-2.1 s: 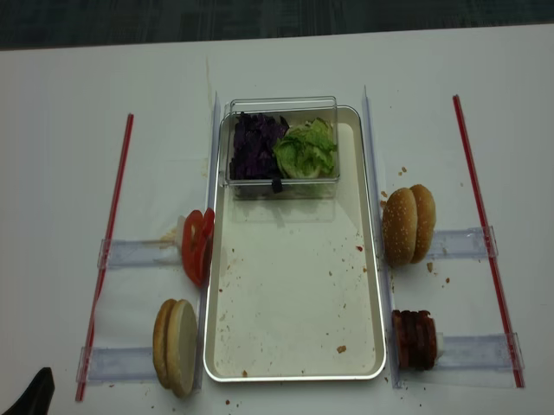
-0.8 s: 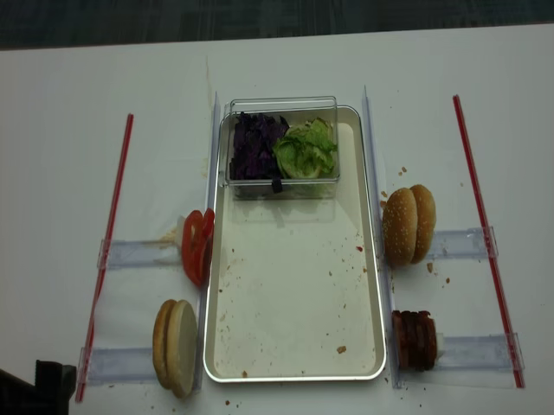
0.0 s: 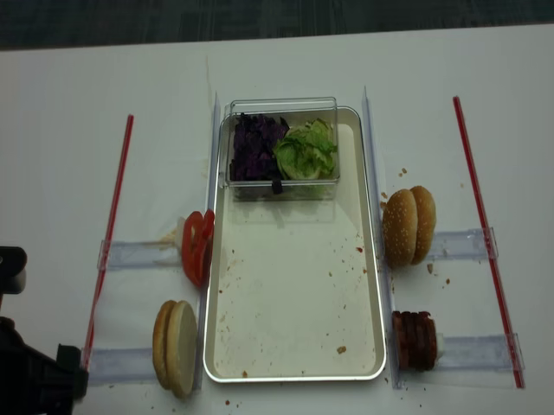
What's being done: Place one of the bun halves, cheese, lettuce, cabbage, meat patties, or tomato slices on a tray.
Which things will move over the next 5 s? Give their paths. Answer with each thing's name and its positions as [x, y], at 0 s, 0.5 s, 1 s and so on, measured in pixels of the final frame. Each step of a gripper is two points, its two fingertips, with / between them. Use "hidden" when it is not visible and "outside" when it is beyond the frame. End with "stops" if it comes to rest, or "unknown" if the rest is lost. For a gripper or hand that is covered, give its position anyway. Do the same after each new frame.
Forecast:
black robot gripper: [62, 367]/[83, 373] [68, 349]/[89, 355] [72, 316]/[92, 321] [81, 306]/[102, 311] [117, 317]/[139, 321] [162, 339]/[184, 343] [179, 346]/[200, 349] [181, 344]/[203, 348] [177, 343]/[198, 346] [176, 340]/[192, 342] [176, 334]/[190, 337]

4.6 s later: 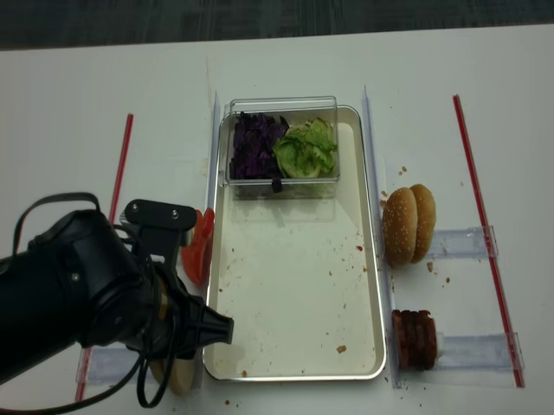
plain bottom bun half: [182, 348] [182, 342] [182, 335] [191, 286] [162, 257] [197, 244] [287, 231] [296, 243] [289, 267] [286, 278] [289, 287]
black robot gripper: [176, 339]/[190, 342] [176, 333]/[190, 335] [176, 327]/[190, 329] [184, 276]/[200, 279] [155, 245]/[171, 248] [186, 231]/[203, 229] [271, 226]/[283, 218] [283, 238]/[294, 229] [279, 258]/[287, 251] [272, 267]/[284, 257] [269, 275]/[287, 261]

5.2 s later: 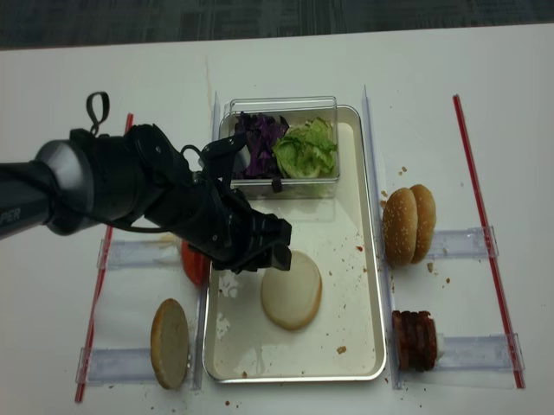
black robot gripper: [267, 278]/[288, 262] [265, 258]/[291, 245] [255, 242]/[293, 225] [224, 240]/[269, 217] [180, 250]/[216, 231] [128, 252]/[157, 236] [78, 241]/[103, 230] [50, 270]/[73, 258] [37, 342]/[58, 335] [32, 407]/[49, 408] [28, 391]/[40, 392]

